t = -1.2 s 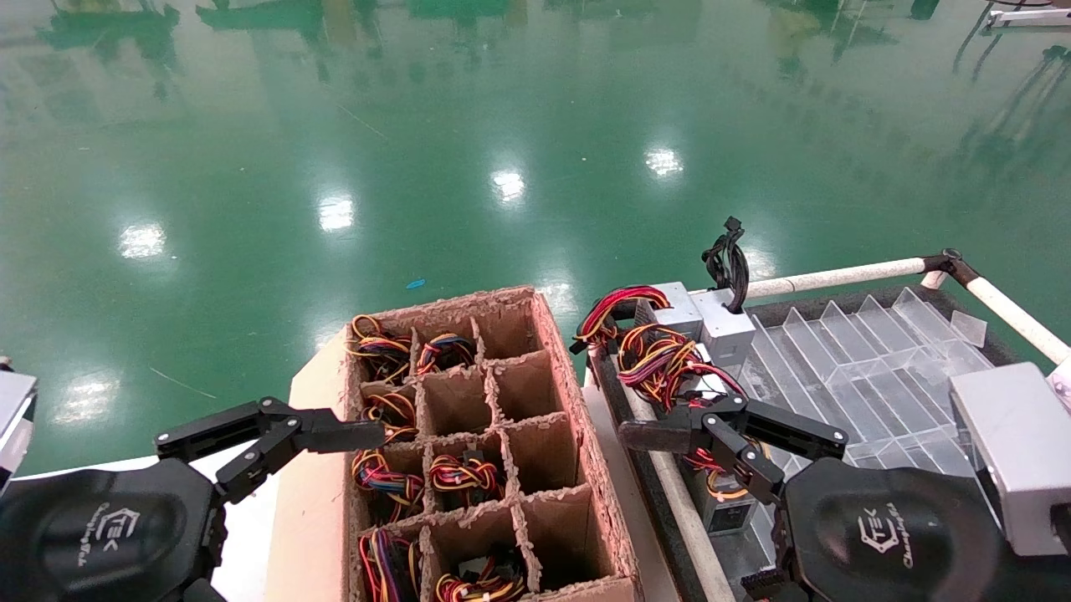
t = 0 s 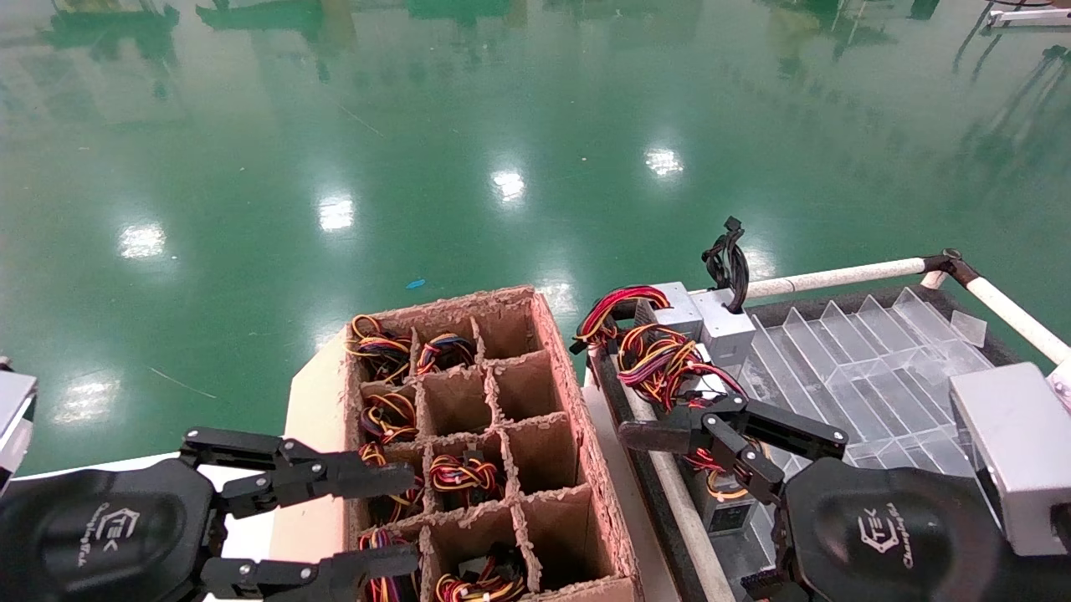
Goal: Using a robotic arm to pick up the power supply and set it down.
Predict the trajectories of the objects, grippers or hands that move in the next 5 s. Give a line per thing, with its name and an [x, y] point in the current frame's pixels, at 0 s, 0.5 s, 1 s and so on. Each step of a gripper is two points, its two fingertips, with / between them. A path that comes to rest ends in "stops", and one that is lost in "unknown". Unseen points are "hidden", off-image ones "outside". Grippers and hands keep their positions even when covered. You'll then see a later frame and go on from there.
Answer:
grey power supply with coloured cables: [470, 498] [470, 498] [470, 498] [470, 498] [470, 498] [470, 491] [470, 469] [562, 356] [678, 221] [808, 294] [813, 381]
robot's left gripper: [405, 564]/[407, 469] [414, 526]/[414, 499] [414, 517]/[414, 507] [414, 518]/[414, 507] [412, 534]/[413, 492] [400, 578]/[403, 459] outside/[388, 437] outside/[383, 431] stops
robot's right gripper: outside/[630, 461] [563, 551]/[578, 452] [507, 526]/[512, 440] [486, 505]/[483, 435] [478, 491]/[476, 451] [476, 478]/[475, 466] [481, 419]/[481, 413] [536, 264]/[537, 259] [724, 124]/[726, 118] [871, 213]/[873, 208] [854, 278]/[854, 273]

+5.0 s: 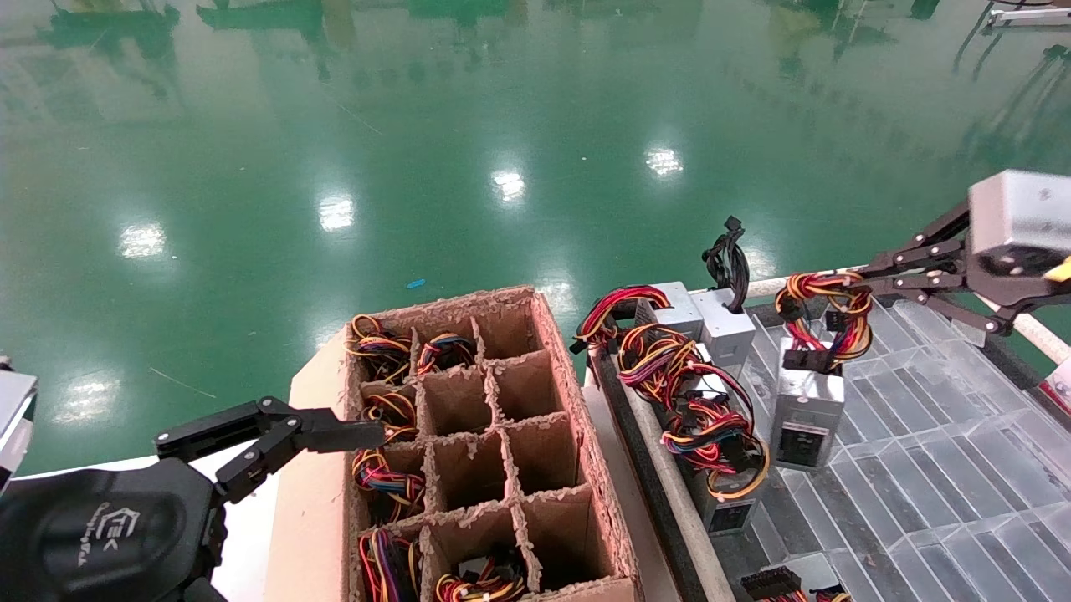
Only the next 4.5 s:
grey power supply with coloured cables: [813, 381] [759, 368] [745, 366] [761, 374] [758, 387] [753, 394] stops
robot's right gripper: [854, 278]/[854, 273] [787, 282]/[786, 278] [772, 288]/[772, 284] [802, 302]/[802, 297] [816, 307]/[816, 301] [812, 314]/[814, 292] [764, 329]/[774, 278] [710, 354]/[730, 284] [667, 408]/[689, 322] [634, 544]/[646, 415]

